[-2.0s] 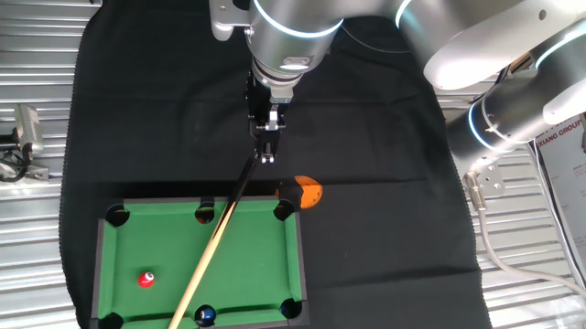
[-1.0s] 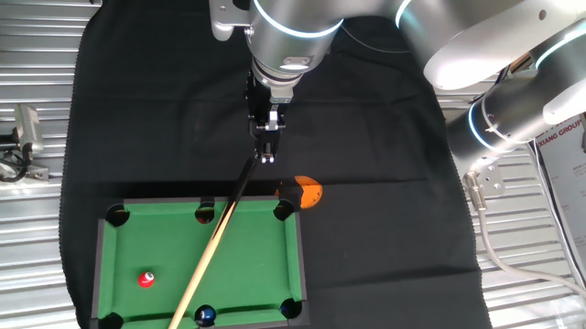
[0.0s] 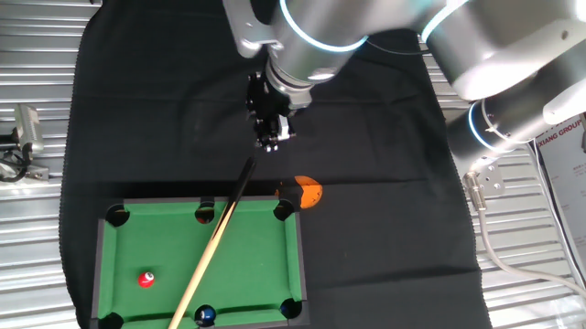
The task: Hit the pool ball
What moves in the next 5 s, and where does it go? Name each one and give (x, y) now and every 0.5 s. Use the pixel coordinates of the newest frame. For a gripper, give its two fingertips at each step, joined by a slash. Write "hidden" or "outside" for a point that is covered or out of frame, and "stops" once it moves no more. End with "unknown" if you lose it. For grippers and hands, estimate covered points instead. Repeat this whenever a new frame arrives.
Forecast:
gripper: (260, 141)/(252, 121) (255, 133)/(255, 131) (255, 132)/(255, 132) (255, 137)/(255, 137) (255, 138)/(255, 138) (254, 138)/(254, 138) (255, 137)/(255, 137) (253, 138)/(253, 138) (252, 142)/(252, 142) (246, 157)/(246, 157) (242, 161)/(242, 161)

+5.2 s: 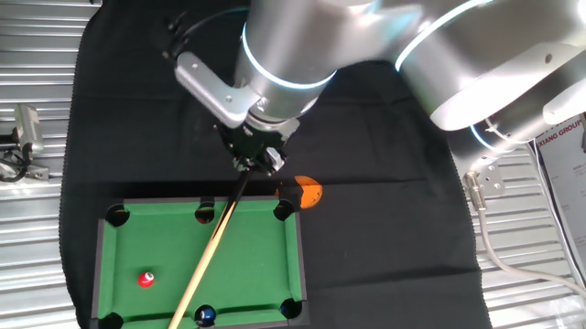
gripper: (241, 164)/(241, 164) (231, 180)/(231, 180) (233, 189)/(224, 184) (228, 202)/(218, 196) (229, 206)/(220, 201) stops

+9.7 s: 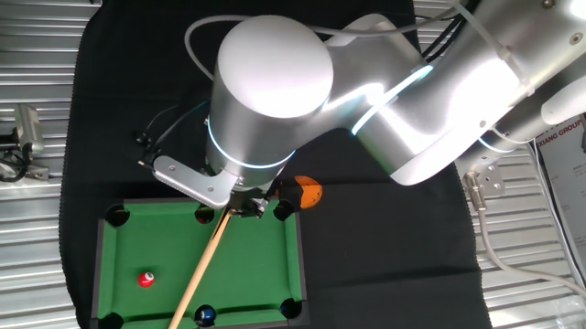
gripper: (227, 208)/(226, 207) (236, 212)/(218, 203) (231, 214)/(221, 209) (228, 219)/(218, 214) (227, 222)/(213, 215) (228, 228)/(209, 217) (223, 227)/(212, 221) (224, 230)/(209, 222) (226, 235)/(207, 224) stops

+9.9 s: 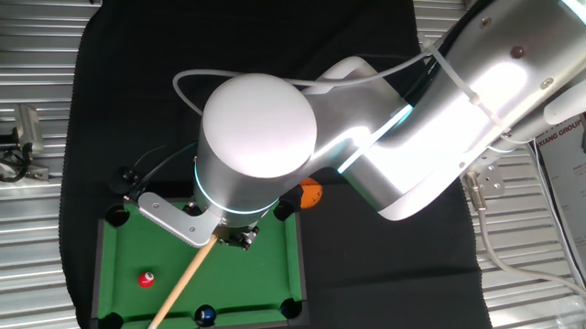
wooden pool cue with black handle: (205, 250) (206, 250) (208, 249) (212, 242) (218, 230) (224, 216) (230, 202) (231, 197) (232, 193) (232, 196) (231, 198)
gripper: (220, 235)/(213, 231) (222, 235)/(216, 230) (224, 234)/(218, 229) (227, 228)/(222, 223) (233, 222)/(228, 217) (238, 207)/(232, 202) (241, 195)/(235, 190) (243, 188)/(238, 183) stops

